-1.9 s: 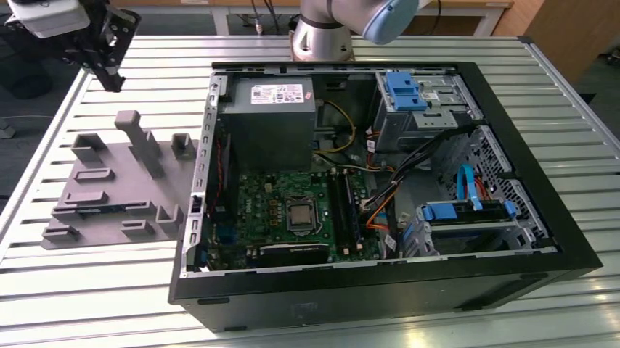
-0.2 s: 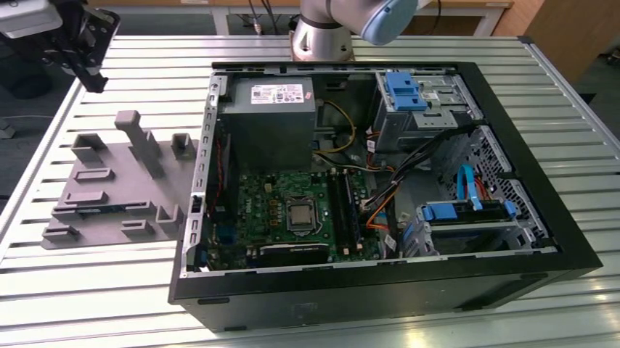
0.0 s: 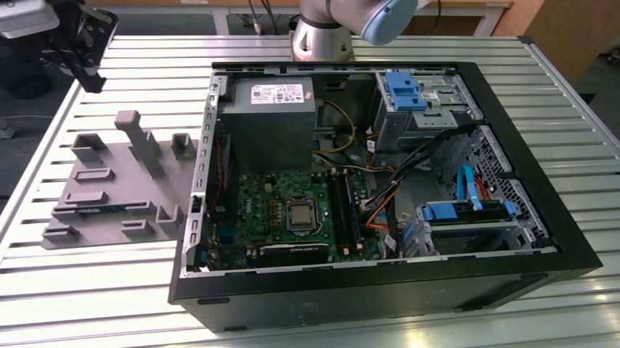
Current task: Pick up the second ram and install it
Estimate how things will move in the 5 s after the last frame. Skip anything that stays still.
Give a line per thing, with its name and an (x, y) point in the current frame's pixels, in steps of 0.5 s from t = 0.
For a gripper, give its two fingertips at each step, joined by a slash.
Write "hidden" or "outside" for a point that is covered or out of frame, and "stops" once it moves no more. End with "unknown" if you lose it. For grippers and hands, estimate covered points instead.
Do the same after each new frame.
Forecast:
gripper: (98, 92)/(98, 92) (94, 95)/(93, 95) (90, 97)/(90, 97) (85, 100)/(85, 100) (80, 104)/(79, 104) (75, 106)/(74, 106) (74, 107)/(74, 107) (74, 107)/(74, 107) (74, 107)/(73, 107) (72, 110)/(72, 110) (71, 112)/(70, 112)

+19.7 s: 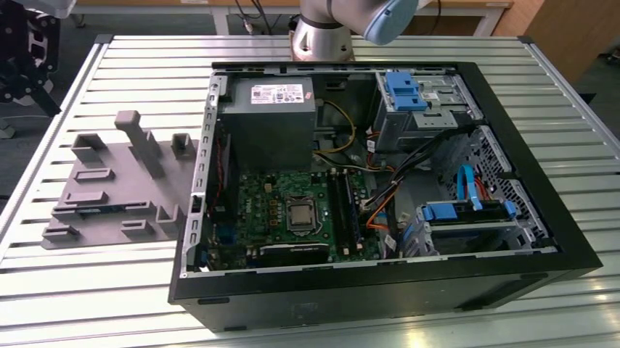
gripper: (53, 116)/(52, 117) (52, 116)/(52, 117) (52, 117)/(51, 117) (51, 117)/(51, 118) (51, 118)/(51, 118) (50, 118)/(50, 118) (53, 115)/(48, 123) (58, 114)/(48, 130) (62, 119)/(52, 135) (66, 124)/(56, 140) (66, 126)/(57, 141)

